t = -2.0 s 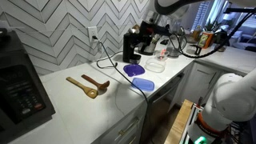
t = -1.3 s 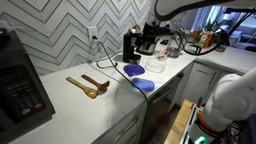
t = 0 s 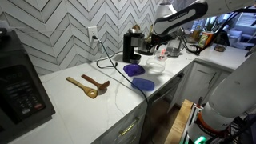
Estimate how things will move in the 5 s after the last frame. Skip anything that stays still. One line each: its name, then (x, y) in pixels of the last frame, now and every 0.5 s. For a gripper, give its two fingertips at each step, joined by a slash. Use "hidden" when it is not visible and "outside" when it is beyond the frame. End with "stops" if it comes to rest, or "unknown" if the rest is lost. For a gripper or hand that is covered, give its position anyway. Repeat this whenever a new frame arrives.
small clear plastic container: (162, 55) (162, 55) (162, 55) (162, 55) (162, 55) (161, 55) (161, 55) (162, 54) (161, 51) (161, 49) (159, 50)
small pink utensil: (163, 54) (163, 54) (163, 54) (163, 54) (163, 54) (162, 53) (162, 53) (163, 53) (162, 51) (162, 48) (160, 50)
gripper: (157, 50)/(149, 53) (160, 52)/(153, 54) (163, 50)/(157, 53) (162, 52)/(157, 55) (161, 52)/(156, 55) (157, 55)/(155, 56) (158, 55)/(157, 55) (157, 54)/(157, 54) (156, 51)/(156, 51) (157, 49)/(156, 49) (154, 50)/(154, 51)

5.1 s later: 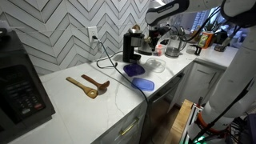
small clear plastic container: (158, 50) (158, 56) (157, 58) (157, 60) stops
small pink utensil: (160, 50) (158, 56) (158, 59) (157, 60) (156, 62) stops
gripper: (154, 51)/(153, 51) (153, 57)/(152, 58) (151, 60)/(150, 61) (152, 60)/(150, 62) (159, 53)/(154, 57) (164, 56)/(156, 59) (160, 59)/(154, 60) (158, 60)/(152, 61) (158, 61)/(152, 62) stops

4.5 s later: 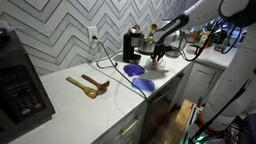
small pink utensil: (155, 62) (155, 62) (156, 62) (157, 61) (158, 59) (161, 58) (168, 56) (175, 55) (175, 57) (176, 63) (174, 65)
gripper: (157, 61)/(153, 62) (160, 61)/(152, 62) (158, 62)/(154, 63) (156, 61)/(155, 61) (157, 59)/(155, 59) (161, 53)/(159, 53) (173, 52)/(172, 52) (176, 53)/(175, 53) (177, 56)/(176, 55) (179, 62)/(177, 61) (180, 60)/(175, 59)

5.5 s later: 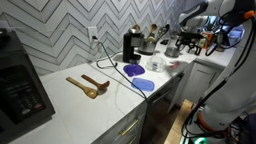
gripper: (188, 53)/(178, 51) (189, 52)/(178, 50) (184, 53)/(173, 51) (176, 57)/(165, 55) (169, 65)/(158, 63) (169, 64)/(158, 63) (164, 67)/(154, 67) (158, 72)/(148, 74) (156, 77)/(147, 80) (158, 80)/(149, 84) (160, 81)/(151, 84)

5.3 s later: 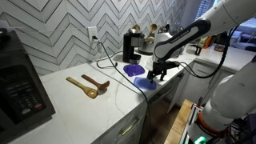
light blue plastic lid: (145, 84) (151, 83) (155, 82) (155, 81) (155, 81) (155, 81) (155, 81) (155, 81) (155, 81) (155, 80) (155, 79)
gripper: (161, 81)/(152, 84) (167, 81)/(158, 84) (171, 80)/(161, 83) (172, 79)/(163, 81) (175, 79)/(165, 80) (175, 80)/(165, 81) (174, 85)/(165, 84) (173, 89)/(163, 86) (168, 88)/(159, 83) (163, 88)/(159, 85) (164, 86)/(162, 85)

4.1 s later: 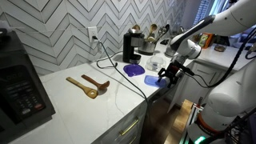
light blue plastic lid: (155, 81) (155, 80) (155, 78) (156, 76) (159, 70) (159, 69) (160, 61) (161, 57) (161, 57) stops
gripper: (168, 88)/(159, 83) (163, 88)/(159, 85) (163, 85)/(162, 84) (164, 76)/(163, 76) (167, 70)/(166, 70) (167, 69)/(166, 69) (170, 60)/(169, 60) (171, 56)/(171, 56) (169, 55)/(169, 55) (169, 54)/(169, 54) (168, 53)/(168, 53)

